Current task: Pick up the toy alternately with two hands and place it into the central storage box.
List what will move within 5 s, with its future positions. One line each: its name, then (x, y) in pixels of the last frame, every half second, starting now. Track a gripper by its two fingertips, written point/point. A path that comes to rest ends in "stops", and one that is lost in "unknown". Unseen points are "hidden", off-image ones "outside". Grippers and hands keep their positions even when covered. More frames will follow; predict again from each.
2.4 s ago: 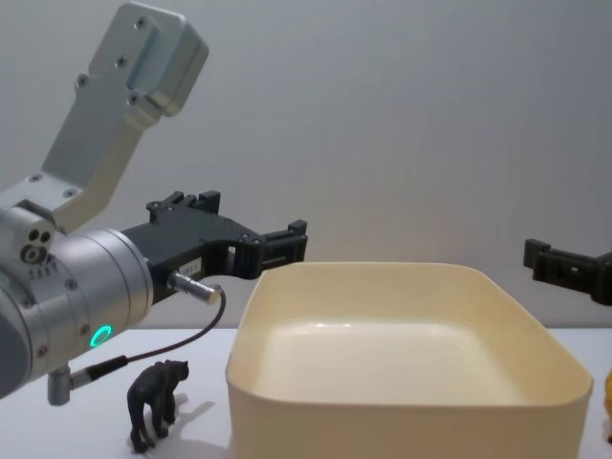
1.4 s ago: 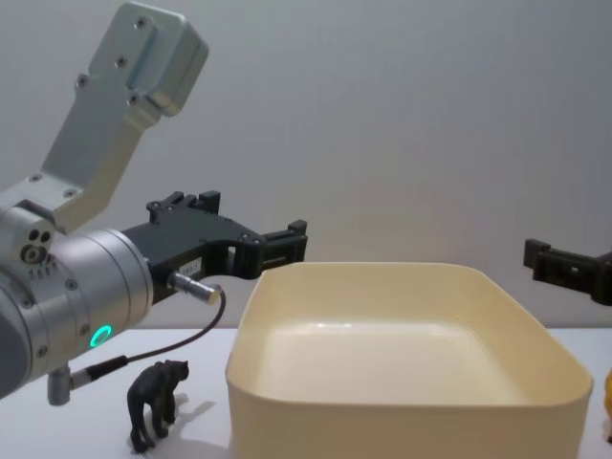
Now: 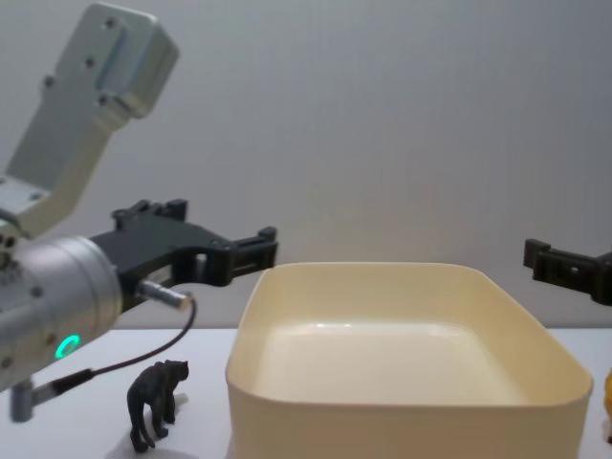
black toy panther: (156, 398) (156, 398) (156, 398) (156, 398) (156, 398) (156, 398) (160, 394) (153, 347) (170, 275) (234, 221) (280, 287)
robot's left gripper: (177, 213)/(262, 240) (97, 264)/(187, 288) (76, 338)/(161, 362) (72, 379)/(155, 401) (100, 373)/(179, 387) (125, 380)/(196, 396) (148, 388)/(186, 397) (142, 347)/(167, 353) (150, 264)/(175, 271) (223, 216)/(246, 222) (281, 181)/(312, 189)

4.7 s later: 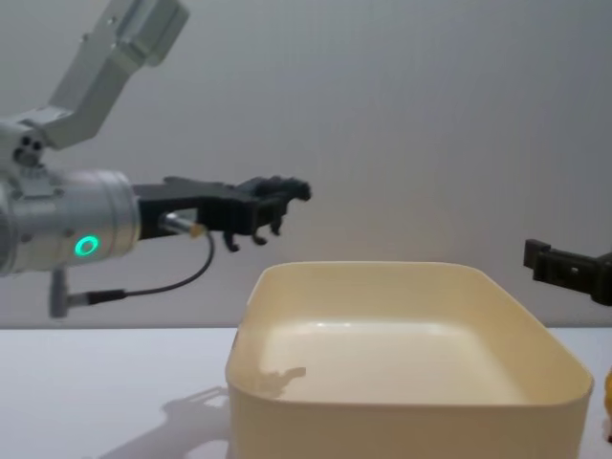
black toy panther: (266, 204) (290, 342) (319, 354) stops
robot's left gripper: (253, 199)/(275, 206) (287, 173)/(329, 184) (288, 163)/(354, 180) (292, 161)/(357, 178) stops
robot's right gripper: (528, 246)/outside (528, 246)/outside (528, 246)/outside (528, 246)/outside (528, 246)/outside (528, 246)/outside (575, 255)/outside outside outside outside outside

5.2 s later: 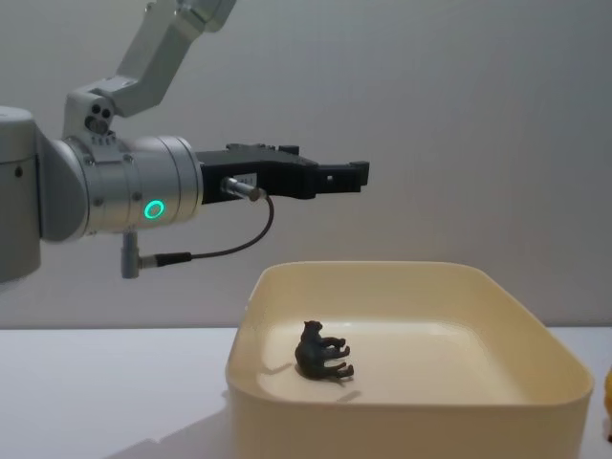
orange striped toy tiger: hidden hidden hidden hidden (604, 163) (539, 254) (457, 369) (441, 392) stops
robot's right gripper: outside outside outside outside outside (501, 163)/(521, 157) (418, 212)/(460, 194) (448, 190)/(511, 166) (541, 176)/(607, 156) outside outside

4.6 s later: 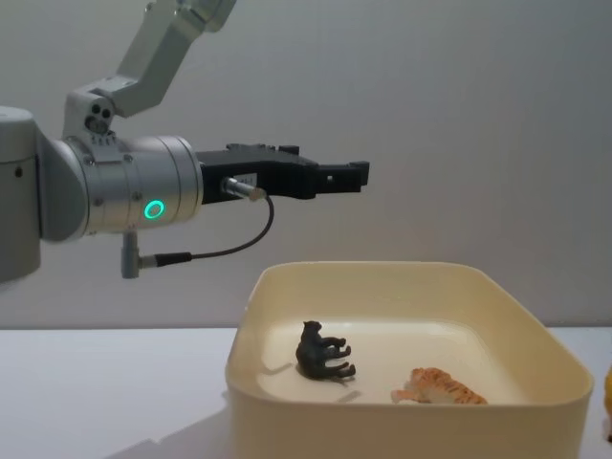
yellow toy horse: (610, 400) (610, 400) (610, 400) (610, 400) (610, 400) (610, 400) (610, 386) (610, 373) (610, 327) (586, 243) (521, 213)
robot's right gripper: outside outside outside outside (602, 390)/outside (588, 398)/outside (596, 392)/outside (608, 386)/outside (609, 346)/outside (583, 237)/(606, 226) (501, 208)/(521, 199)

